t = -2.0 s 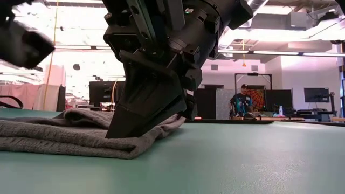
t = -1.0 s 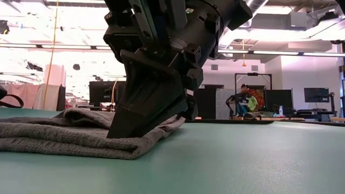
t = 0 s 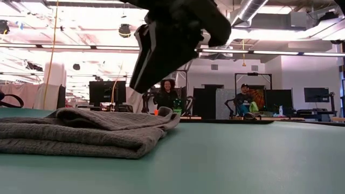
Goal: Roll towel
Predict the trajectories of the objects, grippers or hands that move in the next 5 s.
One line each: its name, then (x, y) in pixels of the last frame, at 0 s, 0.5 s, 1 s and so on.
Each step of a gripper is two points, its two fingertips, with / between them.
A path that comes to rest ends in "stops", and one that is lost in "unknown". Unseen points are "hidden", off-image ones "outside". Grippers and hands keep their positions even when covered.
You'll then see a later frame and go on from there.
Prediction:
gray towel: (82, 134) (82, 134) (82, 133) (82, 133) (81, 131) (81, 130) (84, 123) (84, 123) (83, 128) (88, 124) (90, 116)
robot's right gripper: (138, 88)/(133, 85) (139, 106)/(131, 99) (148, 139)/(140, 129) (144, 124)/(137, 118) (150, 136)/(144, 130) (154, 134)/(154, 134) (140, 103)/(140, 103) (151, 107)/(151, 107) (152, 107)/(151, 107) (148, 100)/(148, 101) (114, 68)/(114, 68)

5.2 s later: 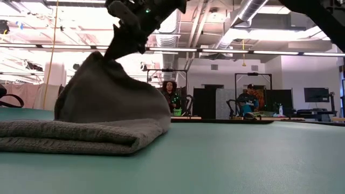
gray towel: (89, 113) (87, 125) (87, 124) (84, 132) (84, 133) (83, 133) (82, 134) (80, 133) (78, 131) stops
robot's left gripper: outside outside outside outside outside outside outside outside outside (53, 70)/(53, 70) (63, 107)/(63, 107)
robot's right gripper: (104, 59)/(105, 60) (100, 84)/(100, 84) (98, 77)/(100, 78) (106, 72)/(111, 74) (141, 101)/(142, 101) (153, 112)/(154, 112) (156, 119)/(156, 119) (131, 72)/(133, 74) (67, 57)/(68, 58) (74, 117)/(76, 118) (90, 148)/(92, 148)

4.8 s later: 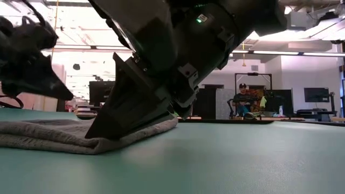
gray towel: (78, 133) (77, 136) (77, 136) (77, 137) (78, 137) (85, 137) (88, 136) (88, 136) (86, 136) (85, 135) (84, 134)
robot's left gripper: (75, 92)/(75, 92) (35, 121)/(35, 121) (56, 98)/(56, 98) (44, 129)/(44, 129) (54, 74)/(54, 74) outside outside outside outside outside outside
robot's right gripper: (91, 144)/(92, 144) (91, 149)/(93, 149) (92, 151)/(94, 151) (92, 151)/(94, 151) (125, 173)/(127, 173) (138, 66)/(141, 68) (157, 35)/(149, 52) (157, 72)/(140, 70) (139, 145)/(124, 119) (139, 162)/(132, 141) (136, 157)/(136, 155)

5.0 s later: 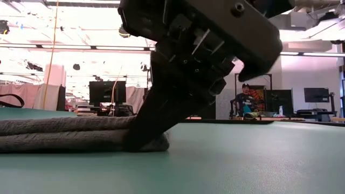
gray towel: (84, 134) (89, 128) (95, 104) (105, 94) (107, 94) (110, 99) (117, 106) (128, 111) (139, 115) (148, 119) (158, 123)
robot's left gripper: outside outside outside outside outside outside (49, 82)/(49, 82) (67, 96)/(67, 96) (95, 102)/(95, 102) (94, 115)/(94, 115) (108, 117)/(108, 117)
robot's right gripper: (136, 157)/(136, 155) (133, 139)/(133, 140) (130, 78)/(131, 81) (158, 49)/(159, 54) (177, 91)/(179, 93) (191, 72)/(192, 74) (194, 91)/(195, 93) (187, 102)/(187, 103) (204, 123)/(205, 124) (197, 117)/(198, 118) (208, 134)/(209, 134)

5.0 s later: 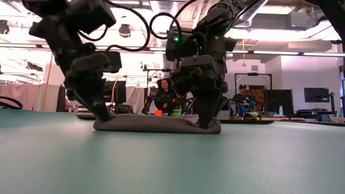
gray towel: (157, 123) (160, 123) (162, 121) (164, 119) (164, 119) (164, 119) (164, 119) (163, 119) (163, 120) (162, 120) (160, 121)
robot's left gripper: (107, 117)/(107, 117) (106, 128)/(106, 128) (104, 130)/(104, 130) (104, 130)/(104, 130) (104, 130)/(104, 130) (104, 130)/(104, 130) (104, 130)/(104, 130) (104, 130)/(105, 130) (104, 130)/(104, 130) (105, 130)/(105, 130) (115, 121)/(115, 120)
robot's right gripper: (209, 134)/(209, 135) (204, 133)/(205, 134) (204, 99)/(205, 101) (194, 67)/(194, 69) (193, 99)/(192, 99) (197, 105)/(197, 105) (198, 102)/(198, 102) (198, 97)/(198, 97) (199, 109)/(199, 110) (200, 117)/(200, 117) (207, 130)/(207, 130)

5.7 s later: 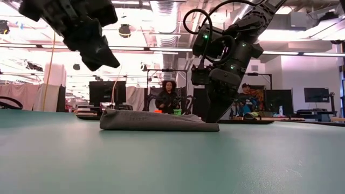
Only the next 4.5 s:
gray towel: (157, 121) (157, 121) (158, 122) (161, 123) (165, 123) (167, 122) stops
robot's left gripper: (121, 61)/(120, 60) (126, 103)/(126, 103) (134, 107)/(134, 107) (131, 131)/(131, 131) (128, 135)/(128, 135) (128, 136)/(128, 136) (128, 137)/(128, 137) (128, 136)/(128, 136) (139, 96)/(139, 96) (127, 81)/(127, 81)
robot's right gripper: (208, 133)/(208, 134) (208, 134)/(208, 134) (209, 134)/(209, 134) (208, 131)/(208, 132) (209, 89)/(207, 91) (215, 122)/(201, 112) (216, 127)/(206, 120) (218, 142)/(210, 136) (224, 134)/(223, 134) (227, 136)/(226, 136)

